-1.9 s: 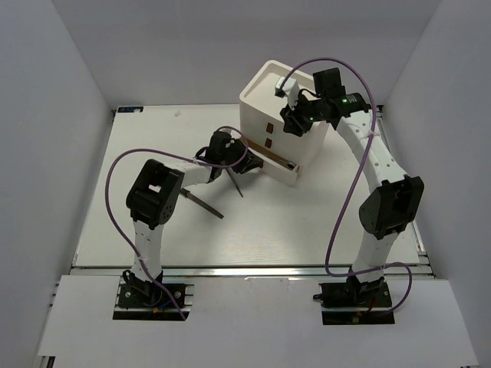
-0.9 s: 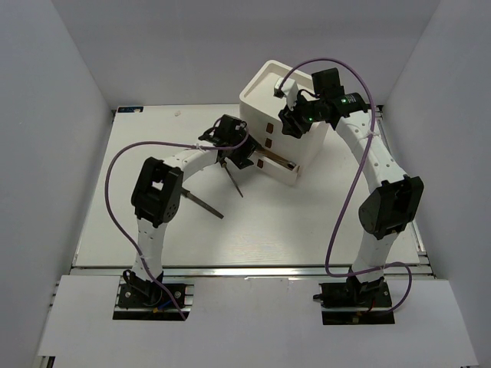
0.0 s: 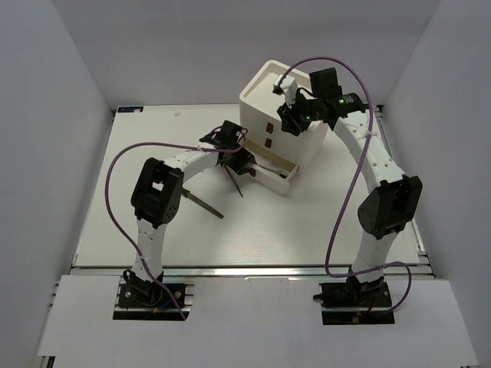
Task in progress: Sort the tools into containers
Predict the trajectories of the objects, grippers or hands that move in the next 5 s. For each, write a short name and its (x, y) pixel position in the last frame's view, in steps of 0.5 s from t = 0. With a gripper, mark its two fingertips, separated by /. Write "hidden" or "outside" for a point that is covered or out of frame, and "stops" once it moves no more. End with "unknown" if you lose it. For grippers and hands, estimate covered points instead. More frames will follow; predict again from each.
robot's left gripper: (250, 171)/(255, 164) (249, 174)/(259, 163) (257, 156)/(263, 150) (274, 156)/(280, 148) (278, 166)/(282, 160) (284, 175)/(287, 171) (286, 174)/(287, 173) (286, 174)/(287, 174) (285, 174)/(285, 173) (276, 173)/(280, 168) (274, 173)/(280, 166)

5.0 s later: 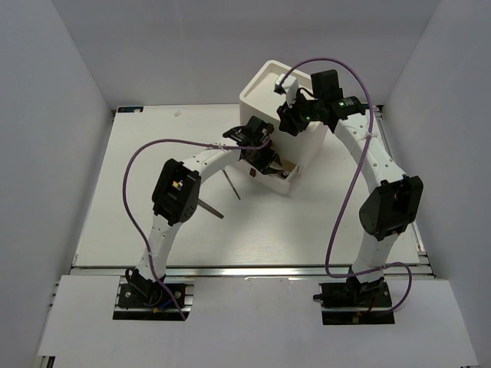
white drawer with brown handle: (264, 165) (262, 166) (259, 168) (259, 168) (259, 168) (262, 166) (270, 156) stops
robot's left gripper: (274, 173)/(280, 166) (278, 174)/(278, 173) (273, 176)/(280, 168) (270, 152)/(275, 148) (227, 189)/(227, 189) (248, 176)/(248, 176) (265, 156)/(265, 156) (253, 166)/(261, 156) (213, 136)/(231, 124) (166, 181)/(169, 179) (158, 212)/(171, 197)
robot's right gripper: (280, 129)/(286, 119) (279, 129)/(286, 119) (279, 129)/(285, 119) (278, 129)/(285, 119) (278, 129)/(285, 119) (282, 124)/(285, 120) (281, 124)/(284, 121) (276, 132)/(286, 118) (276, 121)/(288, 102) (214, 176)/(216, 163) (208, 180)/(222, 166)

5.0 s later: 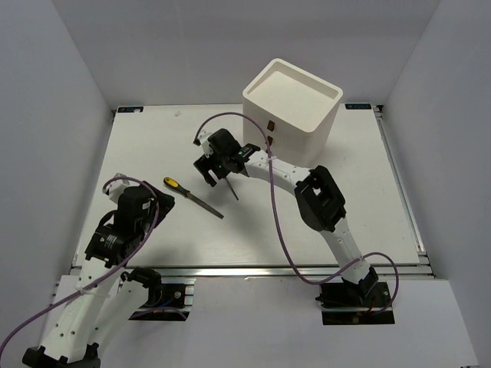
thin file with yellow-black handle: (220, 169) (220, 169) (220, 170) (233, 170) (237, 166) (265, 78) (292, 89) (292, 89) (288, 95) stops
flat file with yellow-black handle: (192, 197) (192, 197) (192, 197) (192, 197) (192, 197) (192, 197) (192, 197) (192, 197) (192, 197) (194, 193) (262, 127)
robot's left gripper: (158, 212)/(171, 197) (160, 217)/(174, 201) (166, 220)/(179, 200) (169, 209)/(179, 190) (173, 193)/(184, 176) (172, 196)/(185, 180) (172, 200)/(185, 184) (173, 201)/(186, 185) (173, 202)/(184, 190) (180, 190)/(183, 186) (239, 111)/(241, 107)
robot's right gripper: (208, 180)/(222, 166) (215, 167)/(228, 159) (216, 166)/(217, 166) (230, 167)/(233, 164) (232, 169)/(233, 164) (256, 73)/(260, 67) (283, 79)/(287, 75) (288, 82)/(295, 77) (285, 88)/(302, 77) (296, 82)/(317, 70) (325, 86)/(346, 79)

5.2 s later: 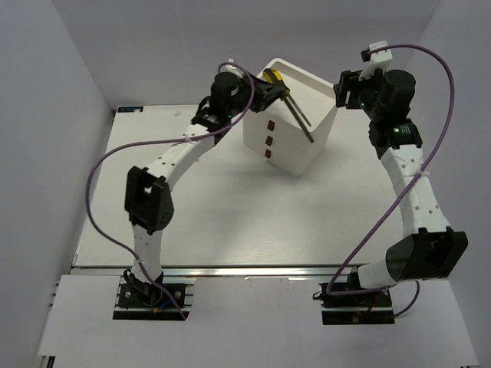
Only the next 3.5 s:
flat file with yellow-black handle: (288, 103) (297, 91) (278, 91) (280, 96) stops
robot's left gripper: (280, 91)/(282, 87) (290, 80)/(292, 76) (265, 81)/(267, 77) (271, 87)/(273, 83) (272, 91)/(278, 80) (270, 92)/(278, 81) (258, 85)/(267, 75) (222, 115)/(242, 110)
robot's right gripper: (336, 85)/(357, 79) (348, 93)/(370, 89) (344, 100)/(366, 96) (344, 101)/(366, 98) (344, 101)/(365, 98) (341, 104)/(362, 100) (339, 104)/(360, 100) (331, 124)/(355, 116)

